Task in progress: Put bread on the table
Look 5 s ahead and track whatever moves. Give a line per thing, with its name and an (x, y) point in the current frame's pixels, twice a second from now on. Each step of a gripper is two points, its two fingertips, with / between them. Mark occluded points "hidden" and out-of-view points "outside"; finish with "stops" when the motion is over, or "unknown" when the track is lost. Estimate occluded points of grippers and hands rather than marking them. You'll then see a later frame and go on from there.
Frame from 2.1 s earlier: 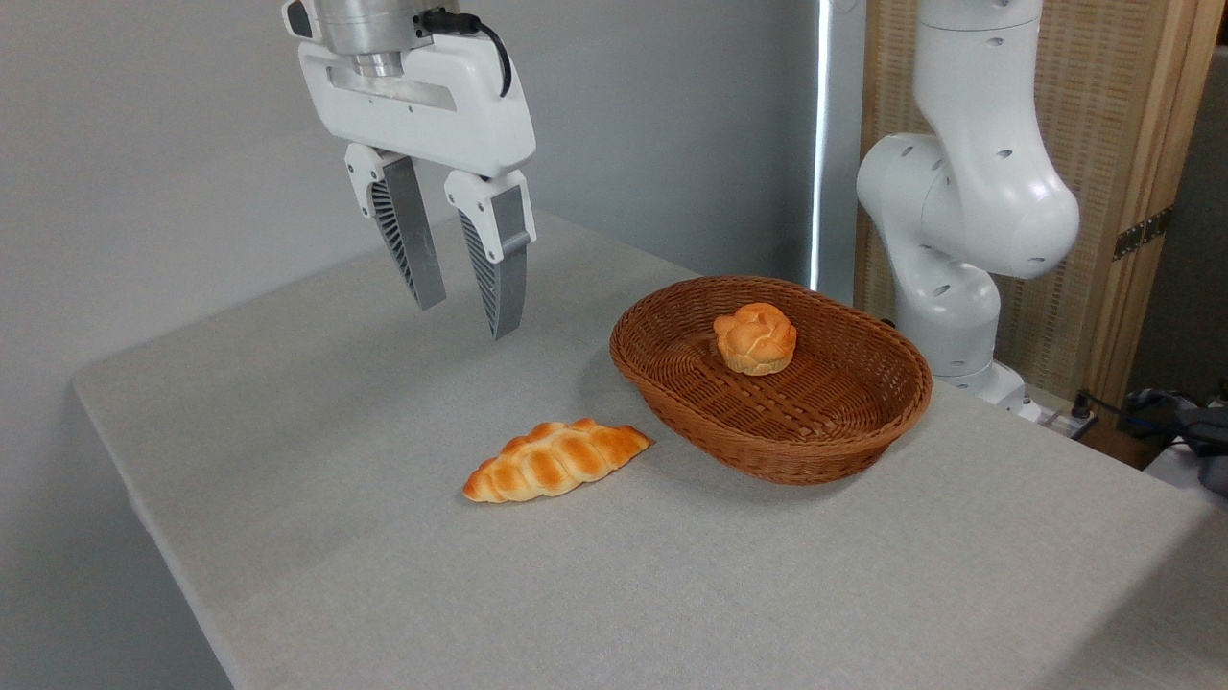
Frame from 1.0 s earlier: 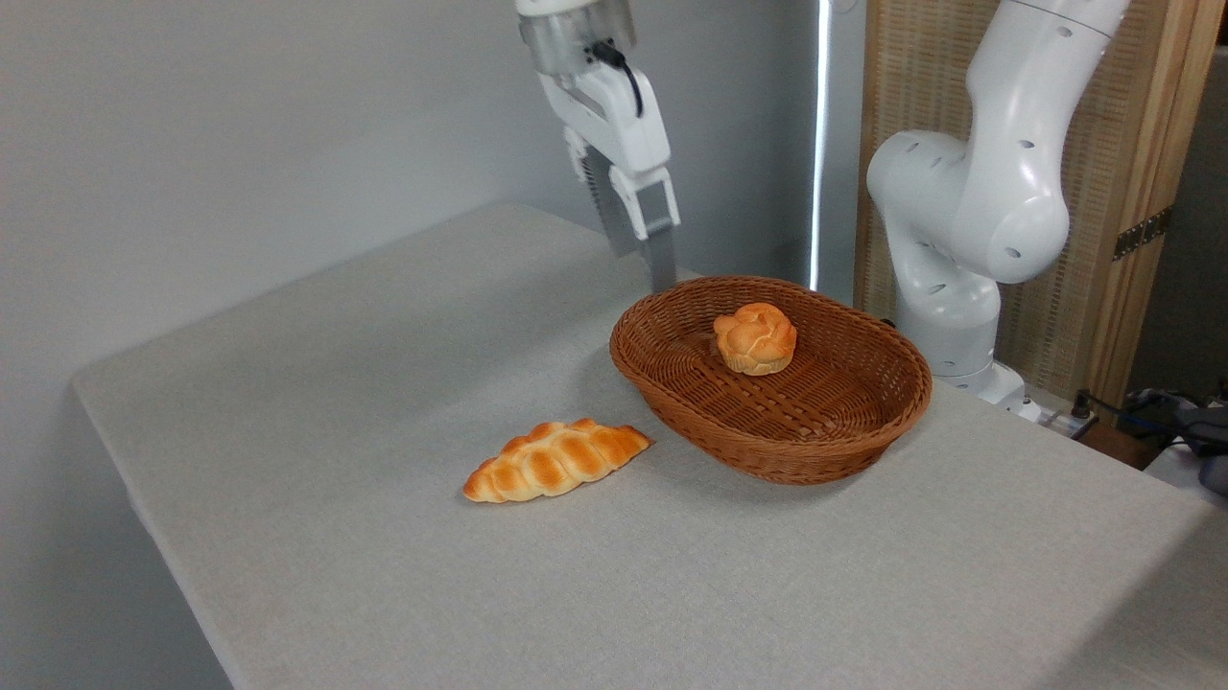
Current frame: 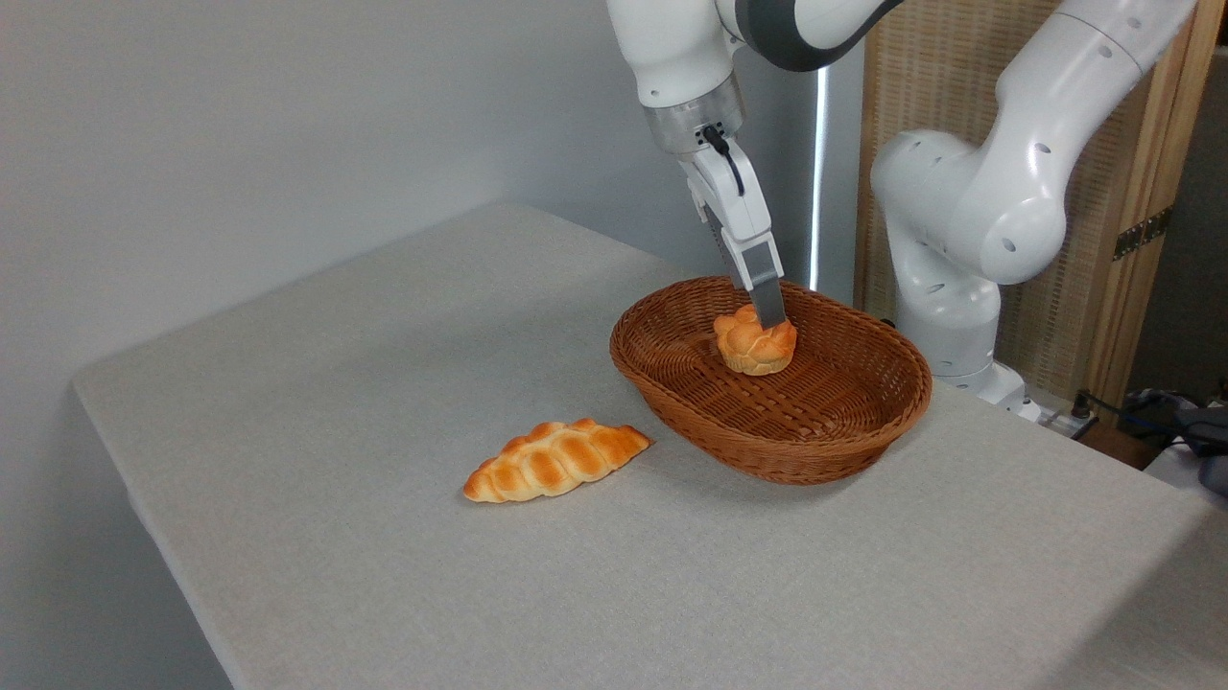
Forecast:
round bread bun: (756, 339) (756, 339) (756, 339) (756, 339) (756, 339) (755, 340) (754, 341) (740, 331) (723, 318) (706, 305) (656, 293)
robot gripper: (744, 288)/(773, 324) (750, 293)/(779, 330) (754, 295)/(783, 332) (753, 295)/(782, 332) (747, 307)/(772, 343) (744, 320)/(763, 353) (748, 328)/(762, 353) (735, 319)/(747, 340) (719, 306)/(728, 323) (702, 293)/(710, 307) (650, 282)/(664, 293)

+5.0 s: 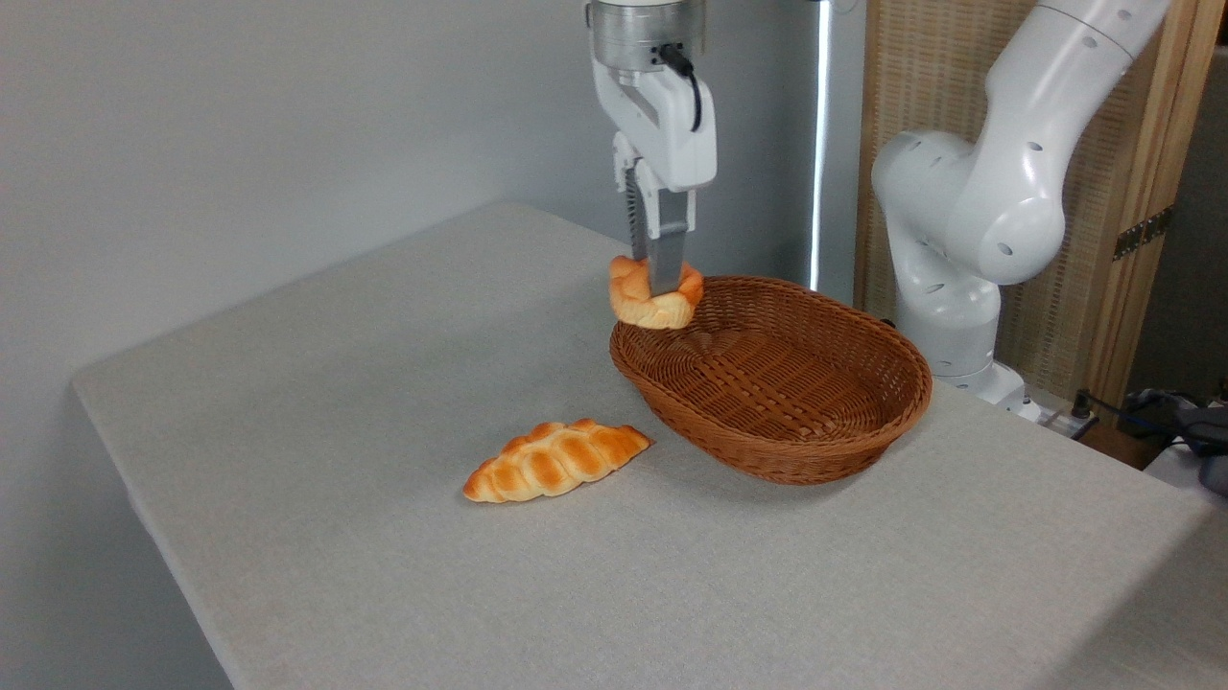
round bread bun: (656, 293) (593, 351) (533, 487) (518, 513) (503, 539) (491, 560) stops
robot gripper: (650, 282)/(664, 293) (583, 335)/(602, 351) (526, 468)/(543, 487) (500, 435)/(531, 464) (474, 402)/(520, 440) (453, 373)/(513, 417) (456, 358)/(528, 396) stops

